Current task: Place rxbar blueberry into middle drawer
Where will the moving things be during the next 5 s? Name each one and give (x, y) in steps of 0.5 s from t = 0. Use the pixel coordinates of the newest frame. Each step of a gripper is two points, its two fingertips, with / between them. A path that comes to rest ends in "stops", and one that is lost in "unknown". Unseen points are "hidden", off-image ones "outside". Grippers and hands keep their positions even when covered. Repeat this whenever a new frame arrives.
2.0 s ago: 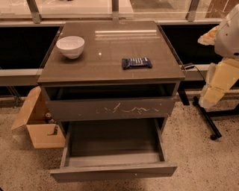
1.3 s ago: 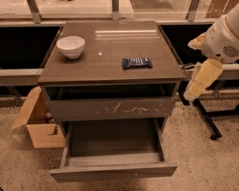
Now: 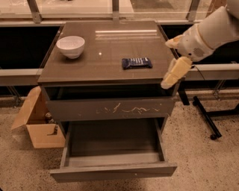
dark blue rxbar blueberry bar: (137, 63) (137, 63) (137, 63) (137, 63) (137, 63) (137, 63) (137, 63) (137, 64) (136, 64) (134, 59) (130, 61)
robot gripper with yellow fingers: (164, 86)/(166, 44) (155, 82)/(157, 43) (148, 78)/(151, 44) (143, 75)/(147, 45) (138, 73)/(144, 46) (135, 72)/(143, 46) (132, 71)/(139, 49) (130, 70)/(135, 54) (130, 67)/(133, 58) (128, 62)/(131, 52) (123, 63)/(125, 54)

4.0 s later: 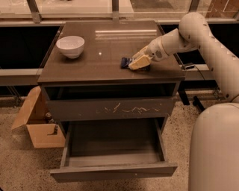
dark blue rxbar blueberry bar: (136, 64) (134, 59) (130, 61) (124, 69) (120, 81) (119, 104) (118, 114) (119, 124) (121, 135) (122, 141) (125, 145)
robot gripper with yellow fingers: (130, 67)/(133, 58) (128, 62)/(131, 52) (123, 63)/(125, 54) (118, 71)/(120, 61) (113, 84)/(115, 72) (112, 107)/(113, 95) (111, 118)/(113, 106) (111, 127)/(114, 115) (113, 138)/(117, 126) (114, 144)/(118, 132) (117, 148)/(121, 136)

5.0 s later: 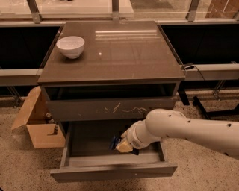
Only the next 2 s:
dark blue rxbar blueberry bar: (125, 145) (129, 152) (132, 154) (134, 152) (136, 149)
robot gripper with yellow fingers: (117, 148)/(121, 136) (121, 154)/(126, 143) (125, 155)/(130, 145) (128, 153)/(133, 144) (130, 149)/(136, 141)

